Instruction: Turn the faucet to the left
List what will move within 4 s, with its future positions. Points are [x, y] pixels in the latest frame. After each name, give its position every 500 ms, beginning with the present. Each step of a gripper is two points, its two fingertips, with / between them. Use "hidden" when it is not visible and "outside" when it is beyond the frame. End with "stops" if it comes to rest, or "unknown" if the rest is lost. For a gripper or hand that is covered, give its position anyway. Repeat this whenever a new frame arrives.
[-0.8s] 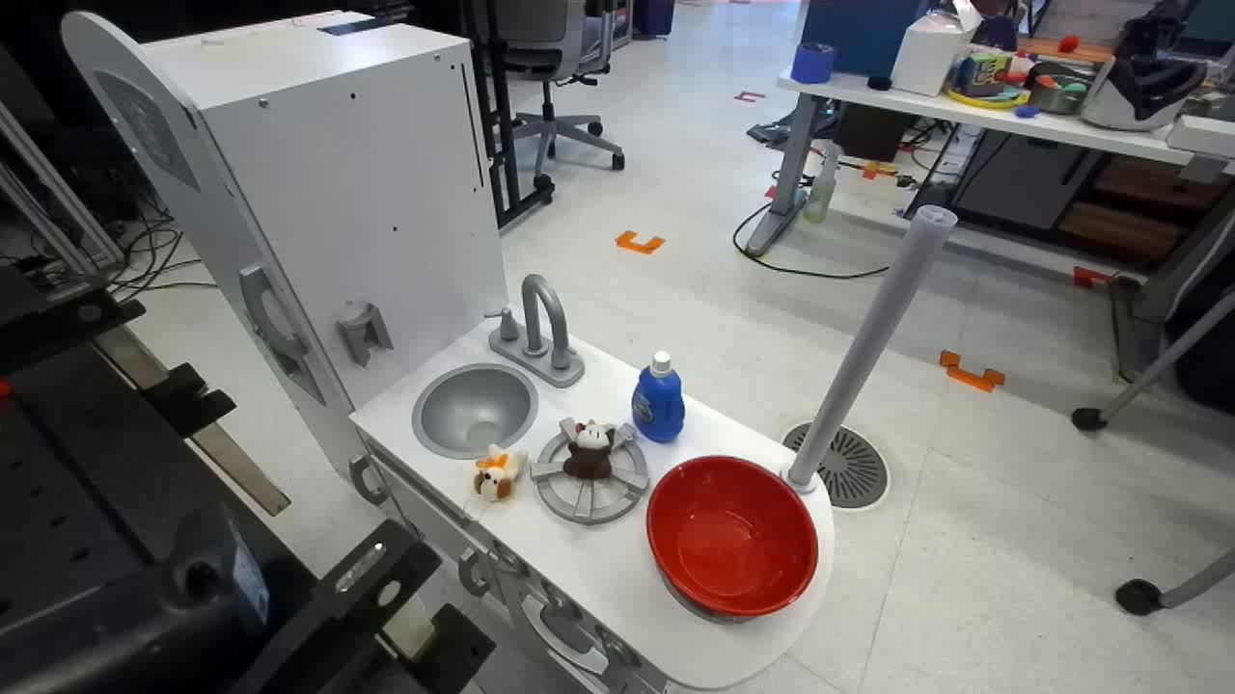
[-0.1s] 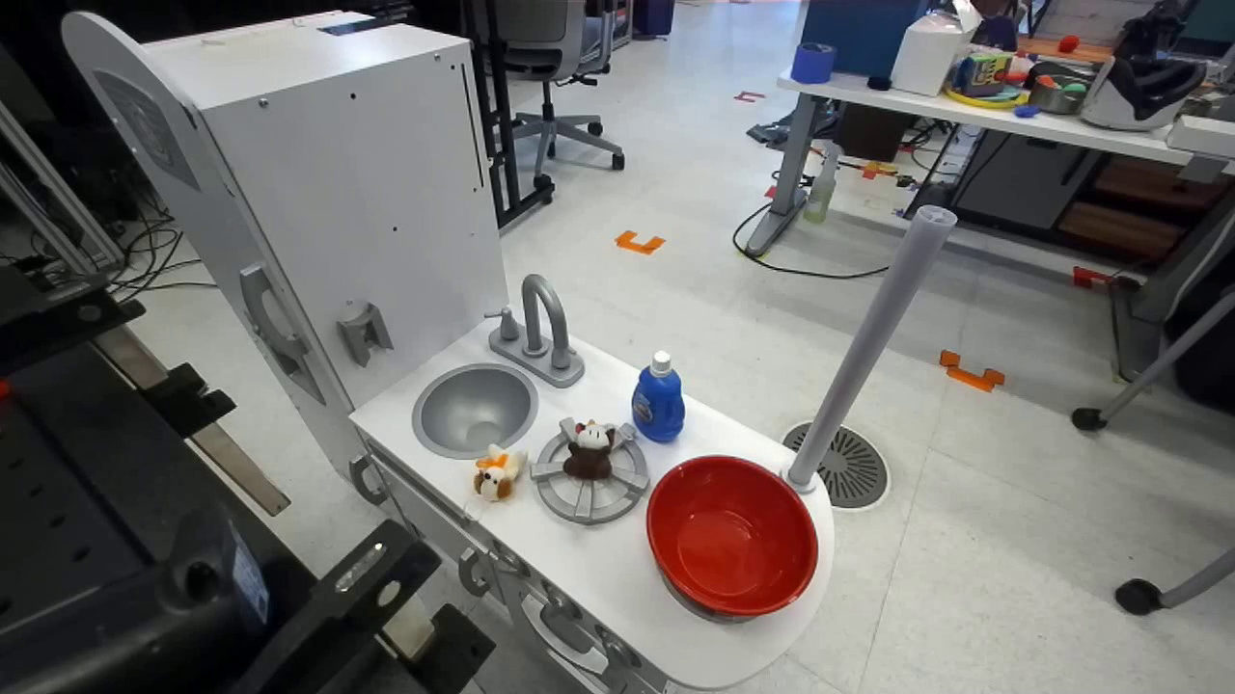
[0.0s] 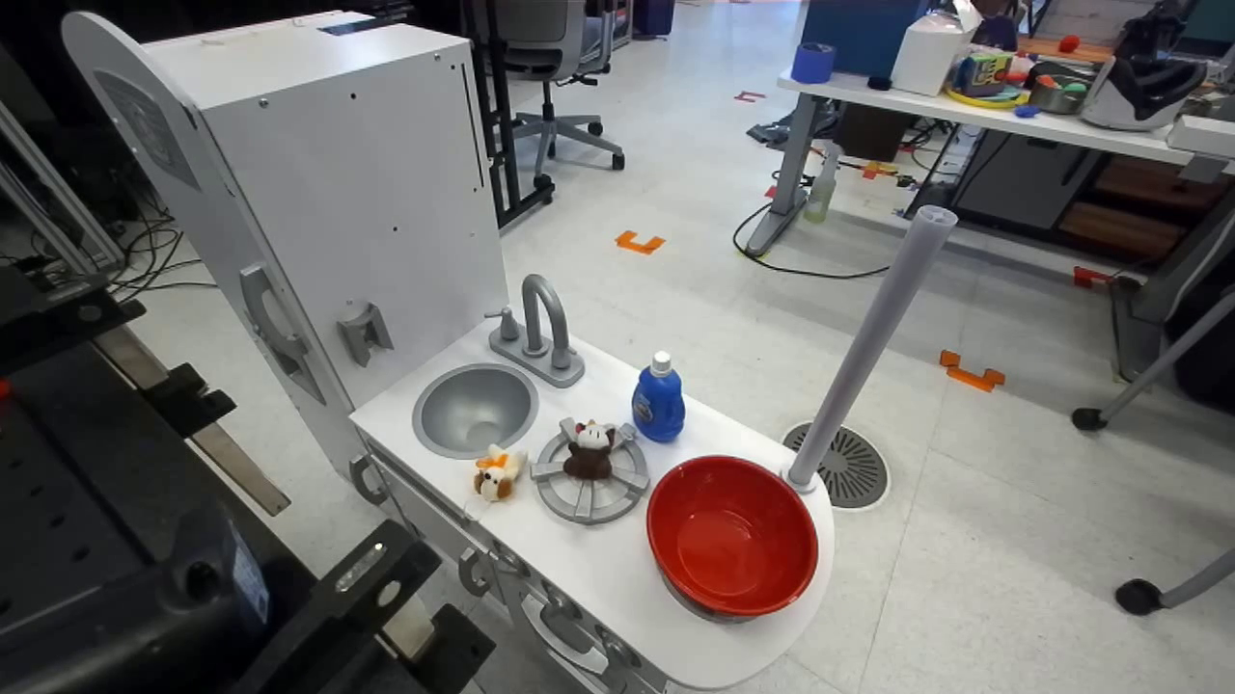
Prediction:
gripper: outside outside [580, 134]/[486, 118] [622, 259]/[543, 242] [612, 324]/[535, 318] [593, 329]/[522, 339] [557, 306]/[489, 318] [554, 302]/[483, 306] [533, 300]/[459, 289]

